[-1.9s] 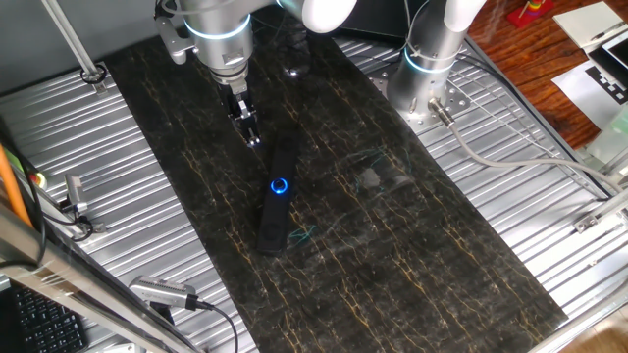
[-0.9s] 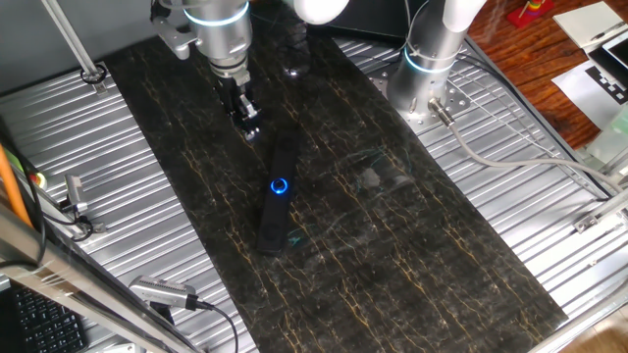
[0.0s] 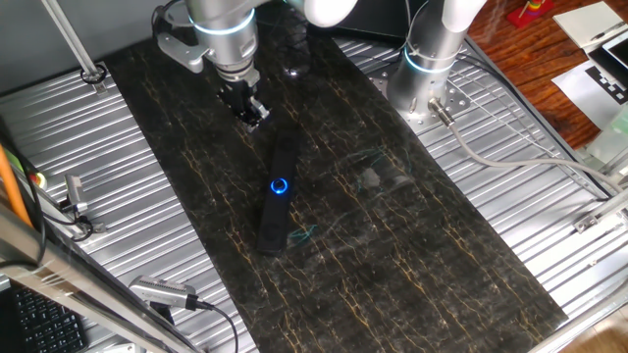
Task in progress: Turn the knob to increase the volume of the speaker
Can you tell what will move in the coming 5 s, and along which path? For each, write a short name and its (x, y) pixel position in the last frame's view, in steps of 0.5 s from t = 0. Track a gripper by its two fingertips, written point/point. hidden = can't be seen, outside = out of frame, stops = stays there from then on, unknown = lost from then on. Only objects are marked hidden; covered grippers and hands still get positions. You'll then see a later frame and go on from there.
gripper: (249, 129)/(249, 129) (250, 130)/(250, 130) (254, 135)/(254, 135) (254, 153)/(254, 153) (255, 151)/(255, 151) (255, 151)/(255, 151) (255, 152)/(255, 152) (266, 166)/(266, 166) (277, 176)/(263, 170) (284, 178)/(268, 176) (291, 179)/(274, 181)

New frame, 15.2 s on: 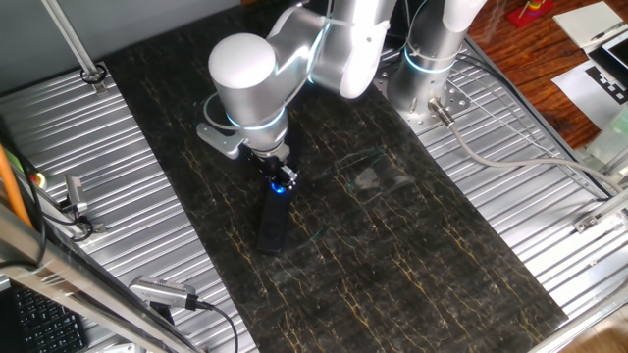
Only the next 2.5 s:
gripper: (284, 188)/(276, 183) (283, 189)/(276, 182) (282, 189)/(277, 182) (282, 189)/(277, 182) (283, 189)/(276, 181) (288, 186)/(271, 171)

